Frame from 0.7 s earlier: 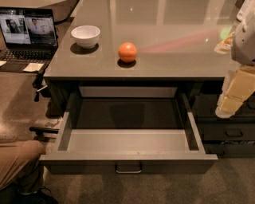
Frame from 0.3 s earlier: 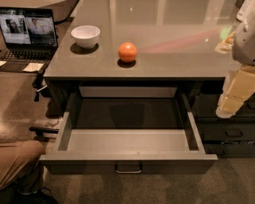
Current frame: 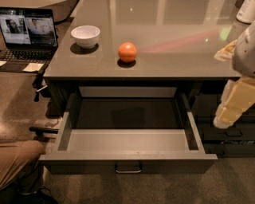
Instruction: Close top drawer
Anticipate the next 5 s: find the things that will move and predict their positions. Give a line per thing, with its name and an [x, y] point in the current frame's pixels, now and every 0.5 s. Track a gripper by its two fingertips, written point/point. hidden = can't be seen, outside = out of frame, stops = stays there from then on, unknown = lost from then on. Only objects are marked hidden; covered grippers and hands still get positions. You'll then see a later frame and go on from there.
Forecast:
gray drawer with metal handle: [128, 128] [128, 128] [128, 128] [128, 128] [128, 128] [128, 127] [128, 125] [128, 121] [128, 109] [128, 98] [128, 91]
robot gripper with yellow fingers: [216, 57]/[220, 125] [208, 90]/[210, 156] [201, 120]/[202, 170] [194, 149]/[195, 176] [188, 178]/[188, 182] [184, 172]/[184, 179] [180, 165]/[180, 175] [178, 156]/[178, 178] [178, 142]/[179, 181] [171, 128]/[175, 172] [159, 116]/[166, 154]

